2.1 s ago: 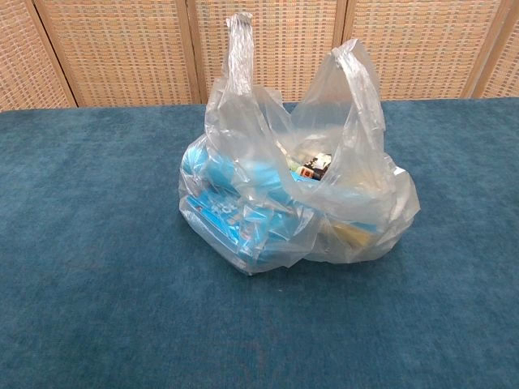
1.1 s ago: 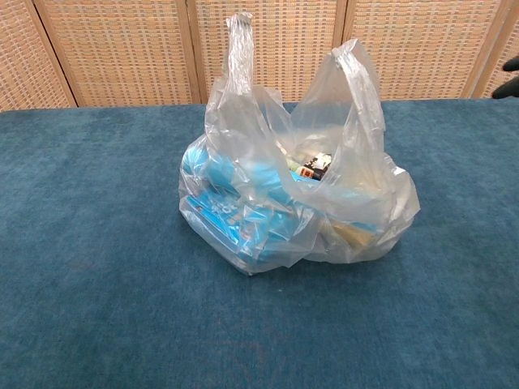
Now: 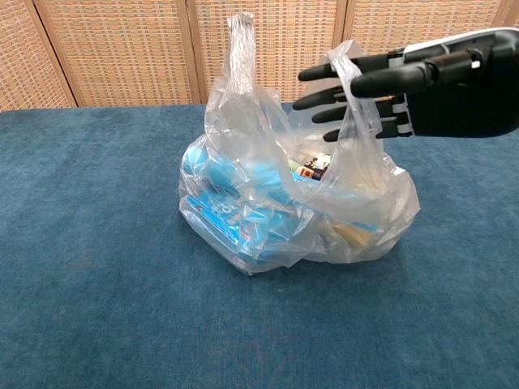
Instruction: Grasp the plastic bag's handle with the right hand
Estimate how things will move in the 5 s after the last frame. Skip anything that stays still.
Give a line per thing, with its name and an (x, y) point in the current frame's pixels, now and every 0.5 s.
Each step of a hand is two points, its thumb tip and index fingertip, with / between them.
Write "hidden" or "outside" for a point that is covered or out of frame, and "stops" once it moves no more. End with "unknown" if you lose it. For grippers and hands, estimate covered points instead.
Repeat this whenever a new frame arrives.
translucent plastic bag with groceries: (296, 177) (295, 171) (296, 165) (297, 163) (298, 161) (299, 160) (299, 157) (300, 155) (301, 151) (296, 140) (296, 139)
right robot hand: (352, 88)/(298, 76) (338, 29)/(274, 30) (338, 0)/(274, 1) (338, 0)/(297, 1) (345, 0)/(307, 0) (350, 0)/(312, 0) (356, 0)/(320, 0) (359, 0)/(323, 0) (372, 0)/(337, 0) (370, 0)/(334, 0) (356, 0)/(319, 0)
left robot hand: outside outside outside outside outside (144, 50)/(164, 0) (206, 58)/(226, 0) (248, 58)/(269, 0) (242, 13)/(258, 0) outside outside

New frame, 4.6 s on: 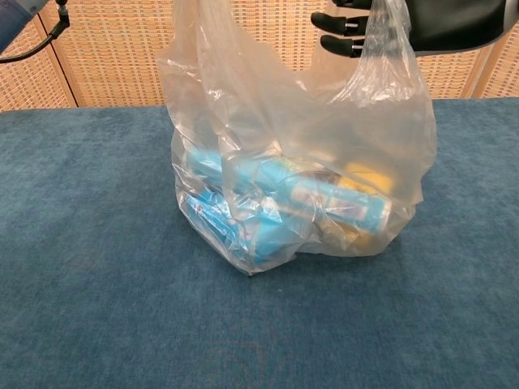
right robot hand: (370, 0)/(333, 0) (352, 0)/(316, 0) (332, 0)/(288, 0) (319, 0)/(272, 0) (306, 0)/(258, 0) (301, 0)/(255, 0) (296, 0)/(250, 0) (293, 0)/(246, 0) (293, 0)/(246, 0) (296, 0)/(259, 0) (305, 0)/(274, 0)

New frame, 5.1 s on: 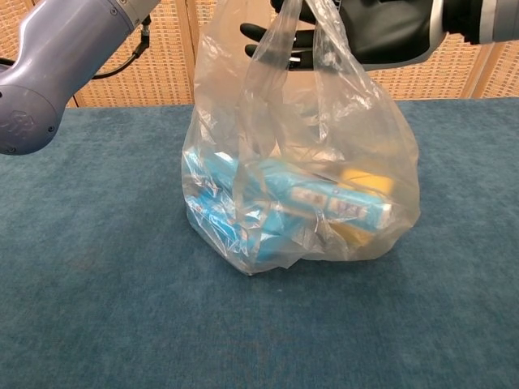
translucent plastic bag with groceries: (295, 143) (298, 143) (301, 144) (303, 144) (303, 142) (303, 137) (307, 133) (313, 134) (319, 136) (321, 138) (318, 131)
right robot hand: (307, 0)/(277, 0) (317, 0)/(289, 0) (328, 0)/(301, 0) (335, 0)/(307, 0) (332, 0)/(303, 0) (329, 0)/(298, 0) (341, 0)/(310, 0) (354, 0)/(324, 0) (364, 0)/(335, 0) (367, 0)/(337, 0) outside

